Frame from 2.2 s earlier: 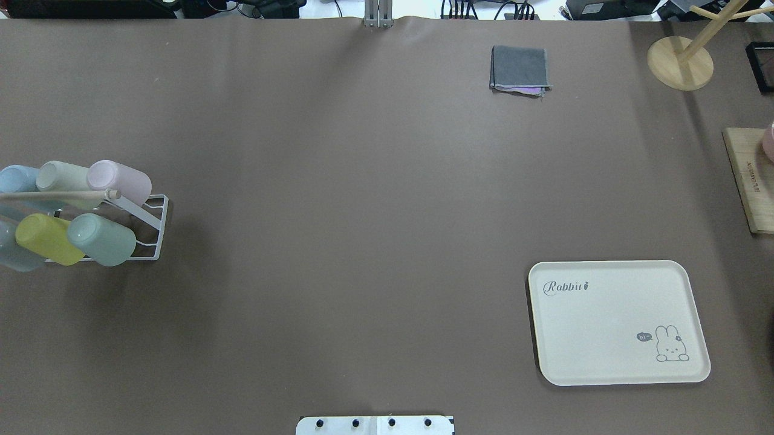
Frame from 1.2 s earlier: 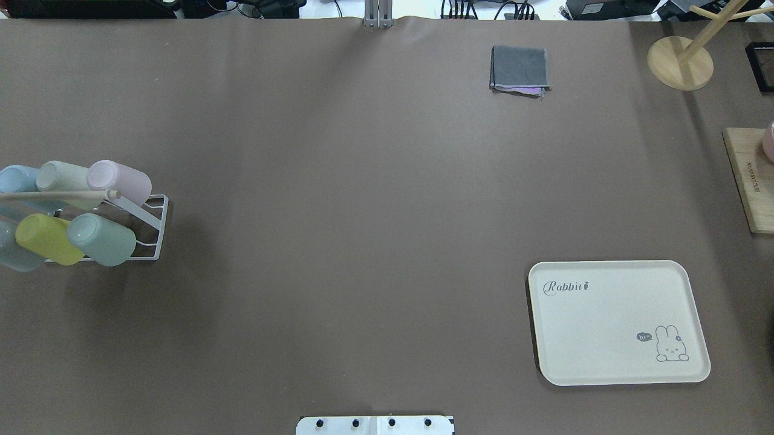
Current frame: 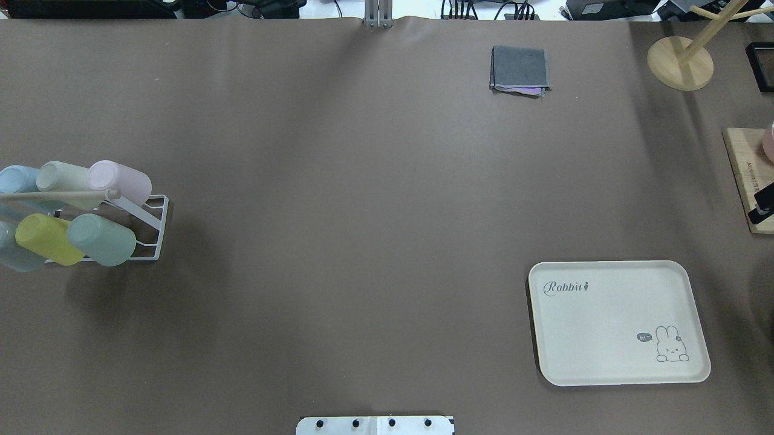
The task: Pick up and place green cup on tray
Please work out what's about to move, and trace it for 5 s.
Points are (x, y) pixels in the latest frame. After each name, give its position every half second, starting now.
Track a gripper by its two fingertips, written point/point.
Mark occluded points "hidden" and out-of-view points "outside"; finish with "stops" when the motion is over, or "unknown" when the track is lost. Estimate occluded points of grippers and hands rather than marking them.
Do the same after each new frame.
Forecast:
robot's left gripper: outside outside outside/(29, 140) (8, 165)/(67, 168) (70, 223)/(129, 221) (102, 264)/(163, 263) (109, 297)/(169, 302) (100, 327)/(158, 340) (81, 305)/(127, 339) (74, 274)/(93, 322) (80, 259)/(66, 307)
robot's right gripper: (755, 220)/outside (717, 242)/(764, 237) (691, 266)/(735, 258) (691, 285)/(736, 280) (694, 297)/(740, 293) (682, 302)/(728, 299) (669, 303)/(715, 307) (666, 303)/(709, 308) (673, 307)/(698, 309) (677, 309)/(696, 311) (679, 311)/(697, 312)

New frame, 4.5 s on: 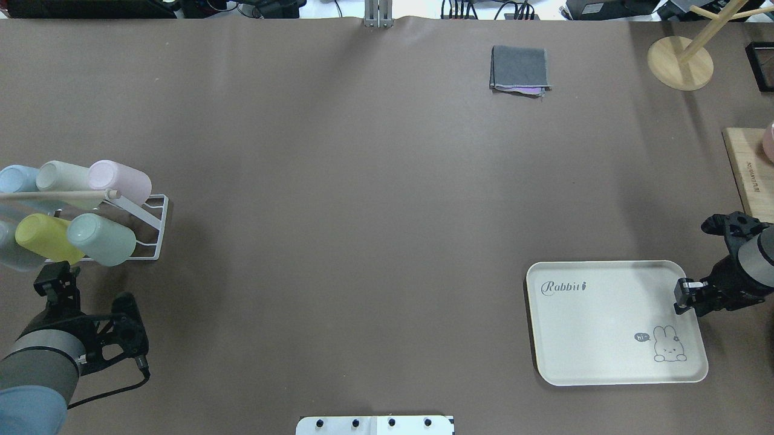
white rabbit tray: (616, 323) (614, 323) (609, 313) (607, 311) (603, 311) (597, 313) (600, 312) (606, 308) (599, 299) (590, 290) (581, 281)
robot's left gripper: (74, 273)/(91, 322) (81, 258)/(65, 306) (96, 258)/(52, 294) (105, 263)/(51, 290) (128, 246)/(73, 267) (136, 240)/(80, 257) (132, 247)/(77, 264) (127, 248)/(73, 265) (125, 245)/(70, 262) (131, 247)/(77, 263) (133, 247)/(82, 265)
robot's right gripper: (677, 309)/(696, 311) (679, 311)/(697, 313) (686, 313)/(688, 314) (686, 314)/(688, 314) (683, 313)/(686, 313) (679, 312)/(681, 312) (682, 304)/(684, 304) (693, 299)/(695, 299) (696, 296)/(697, 296) (692, 289)/(694, 289) (672, 274)/(674, 274)

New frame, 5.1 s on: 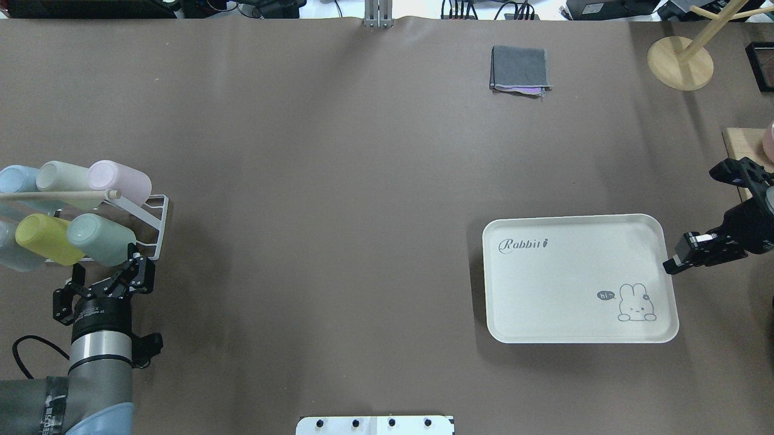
white rabbit tray: (579, 279) (535, 266) (488, 258) (439, 260) (392, 260) (359, 261) stops
green cup: (102, 239) (102, 239) (102, 239) (101, 239) (101, 238) (101, 237) (103, 235) (103, 234) (101, 231) (93, 223) (82, 213)
robot's left gripper: (132, 247)/(81, 266) (130, 244)/(80, 263) (131, 242)/(81, 261) (130, 236)/(81, 255) (125, 232)/(75, 251) (128, 231)/(81, 248) (129, 230)/(85, 245) (129, 229)/(87, 243) (127, 226)/(87, 240) (120, 217)/(79, 232) (112, 209)/(69, 224)
robot's right gripper: (665, 269)/(667, 269) (614, 237)/(616, 238) (571, 243)/(573, 243) (516, 239)/(518, 239) (463, 236)/(465, 236) (434, 244)/(436, 244) (424, 240)/(443, 242) (430, 230)/(470, 236) (489, 233)/(527, 235) (552, 250)/(590, 248) (634, 266)/(671, 257)

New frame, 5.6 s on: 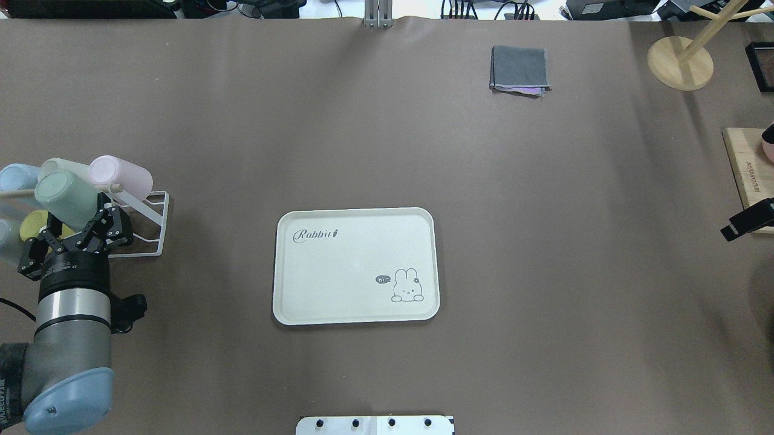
green cup: (69, 199) (57, 191) (84, 184) (163, 206) (238, 225) (281, 226) (308, 228) (314, 234) (323, 232) (336, 232) (345, 232)
robot's left gripper: (103, 198)/(58, 213) (84, 188)/(40, 204) (115, 178)/(86, 201) (166, 188)/(175, 219) (229, 212)/(257, 238) (276, 215)/(307, 236) (295, 220)/(327, 238) (300, 227)/(330, 242) (309, 227)/(339, 241) (322, 226)/(351, 240) (331, 227)/(360, 241)
robot's right gripper: (726, 236)/(768, 223) outside outside outside outside outside outside outside outside outside outside

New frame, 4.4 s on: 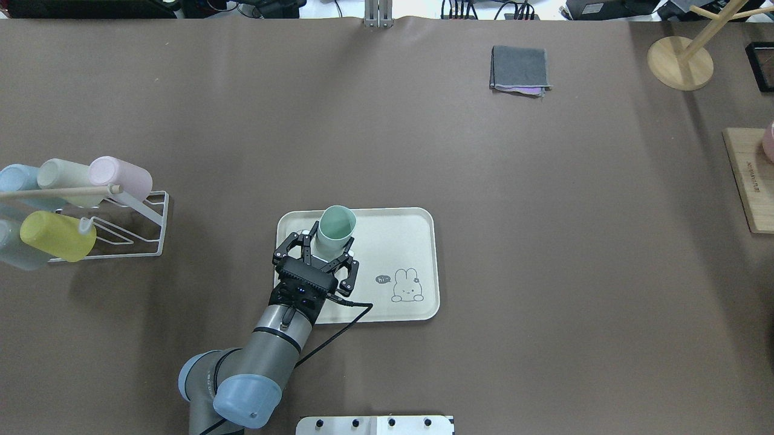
green cup: (334, 232) (344, 232) (349, 233) (350, 233) (350, 232) (350, 230) (350, 228) (350, 226) (347, 226) stops
robot's left gripper: (320, 226)/(349, 241) (329, 227)/(358, 241) (335, 227)/(364, 241) (335, 227)/(366, 242) (334, 227)/(366, 242) (334, 224)/(366, 239) (332, 221)/(366, 237) (331, 220)/(366, 237) (329, 221)/(364, 237) stops

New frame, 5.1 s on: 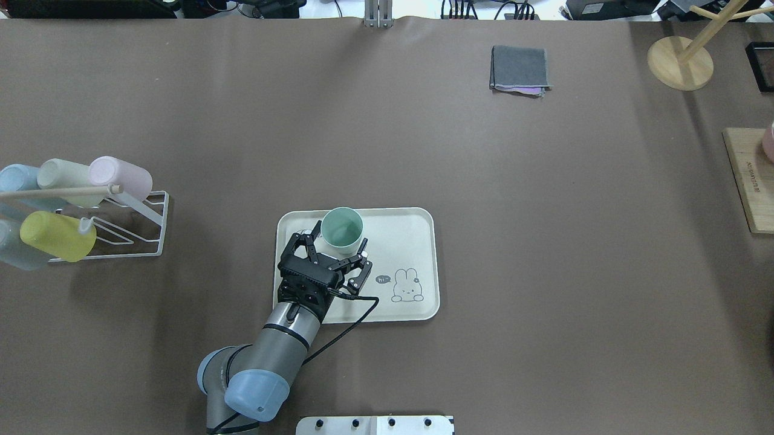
robot's left gripper: (324, 225)/(363, 241) (313, 219)/(358, 236) (301, 207)/(347, 227) (286, 163)/(333, 186) (246, 102)/(291, 125) (154, 49)/(200, 65) (13, 24)/(59, 26) outside outside outside outside

